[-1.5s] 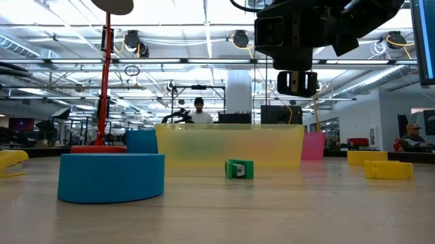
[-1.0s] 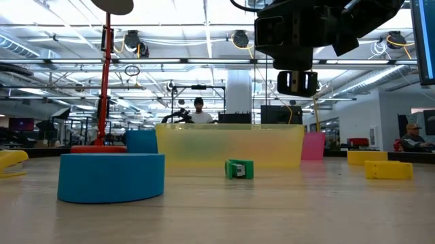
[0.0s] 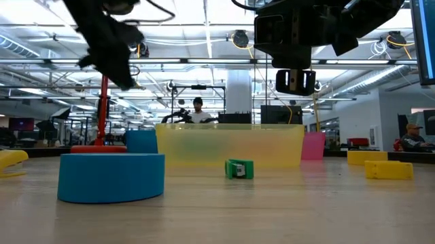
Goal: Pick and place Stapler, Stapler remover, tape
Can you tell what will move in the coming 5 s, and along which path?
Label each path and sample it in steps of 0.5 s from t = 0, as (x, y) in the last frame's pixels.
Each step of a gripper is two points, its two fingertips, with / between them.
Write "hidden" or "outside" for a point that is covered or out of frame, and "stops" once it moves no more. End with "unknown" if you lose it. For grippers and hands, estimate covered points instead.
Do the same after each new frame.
robot's left gripper: (130, 90)/(133, 89) (142, 138)/(145, 138) (150, 143)/(153, 144) (144, 144)/(151, 145) (149, 117)/(160, 115) (162, 82)/(170, 74) (163, 73)/(169, 62) (151, 81)/(155, 65) (138, 73)/(139, 54) (128, 64)/(127, 43) (120, 56)/(115, 32)
robot's right gripper: (256, 13)/(257, 41) (256, 13)/(257, 41) (256, 13)/(257, 41) (256, 13)/(257, 41) outside/(251, 27) outside (348, 13)/(346, 38) (407, 51)/(418, 70) (391, 32)/(391, 56) (368, 6)/(364, 35) outside/(339, 18)

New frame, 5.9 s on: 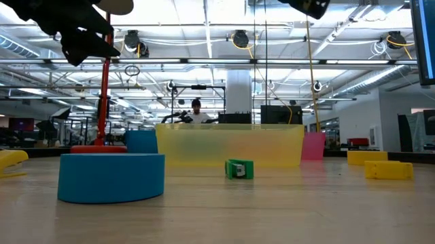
robot's left gripper: (118, 51)/(112, 29) (119, 51)/(111, 30) (117, 55)/(109, 36) (116, 57)/(107, 38) (115, 57)/(108, 38) (115, 57)/(108, 38) (116, 57)/(108, 38) (116, 57)/(108, 38) (117, 59)/(111, 41) (121, 61)/(116, 45) (121, 61)/(117, 45)
robot's right gripper: outside outside/(292, 14) (319, 36)/(314, 53) (365, 74)/(356, 89) (363, 89)/(357, 101) (364, 89)/(356, 101) (369, 88)/(356, 104) (383, 89)/(360, 110) (395, 115)/(368, 129) (395, 149)/(366, 156) (389, 153)/(360, 159)

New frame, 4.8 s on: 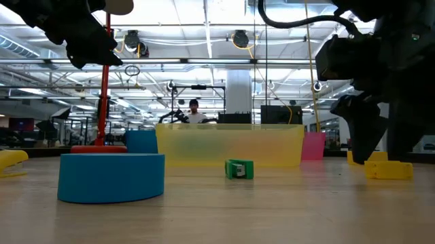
small yellow stapler: (389, 170) (389, 170) (385, 170) (379, 169) (356, 140) (294, 39) (216, 1) (207, 3) stops
robot's left gripper: (121, 61)/(117, 45) (121, 61)/(117, 45) (121, 61)/(116, 44) (121, 61)/(116, 44) (121, 61)/(116, 44) (134, 35)/(129, 13) outside (183, 4)/outside (197, 2)/outside (200, 7)/outside (205, 4)/outside
robot's right gripper: (388, 152)/(360, 158) (397, 175)/(366, 176) (407, 185)/(379, 183) (400, 185)/(381, 182) (388, 168)/(382, 168) (283, 29)/(281, 37) outside/(209, 4) outside/(202, 3) stops

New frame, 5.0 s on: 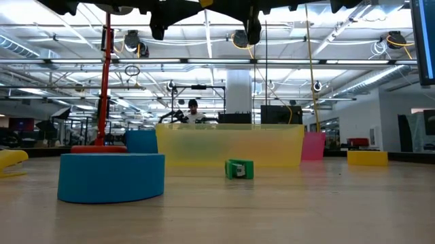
small yellow stapler: (207, 1) (207, 0) (206, 0) (206, 1) (206, 1) (205, 3) (199, 10) (179, 47) (167, 91) hidden hidden
robot's left gripper: (205, 4)/outside (204, 7)/outside outside outside outside outside (204, 8)/(204, 2) (185, 41)/(186, 38) (168, 116)/(171, 116) (162, 139)/(164, 139) (161, 139)/(165, 140)
robot's right gripper: outside/(202, 1) outside outside outside outside outside (203, 2)/(206, 20) (203, 6)/(208, 27) (202, 17)/(208, 36) (203, 27)/(209, 44) (203, 27)/(209, 45)

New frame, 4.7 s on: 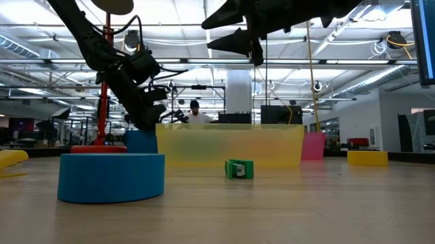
robot's left gripper: (162, 140)/(164, 140) (162, 131)/(168, 131) (149, 98)/(155, 95) (110, 116)/(114, 111) (119, 113)/(121, 112) (115, 115)/(118, 114) (111, 116)/(115, 114) (93, 113)/(96, 104) (52, 102)/(61, 84) outside/(19, 124) outside/(22, 127)
robot's right gripper: (203, 27)/(209, 45) (203, 27)/(209, 45) (203, 30)/(210, 47) (207, 46)/(215, 59) (214, 58)/(223, 69) (222, 67)/(230, 77) (235, 56)/(240, 73) (260, 53)/(261, 75) (286, 74)/(285, 96) (311, 61)/(305, 83) (330, 39)/(320, 62)

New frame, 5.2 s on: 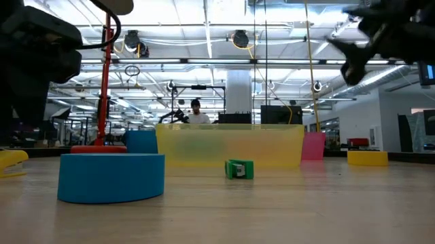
yellow stapler with rounded top: (8, 163) (8, 163) (7, 161) (88, 117) (150, 99) hidden hidden hidden hidden hidden hidden
robot's left gripper: (2, 142)/(30, 126) outside outside (89, 113)/(96, 108) (156, 105)/(160, 103) (158, 130)/(162, 129) (149, 149)/(154, 148) (149, 143)/(161, 141) (156, 97)/(167, 91) (161, 77)/(172, 66) (153, 65)/(163, 50)
robot's right gripper: (339, 26)/(326, 50) (341, 24)/(327, 48) (341, 25)/(327, 49) (340, 26)/(327, 50) (340, 26)/(327, 49) (333, 32)/(323, 54) (333, 32)/(323, 54) (333, 32)/(323, 54) (336, 17)/(324, 39) (330, 43)/(320, 61) (341, 36)/(330, 53)

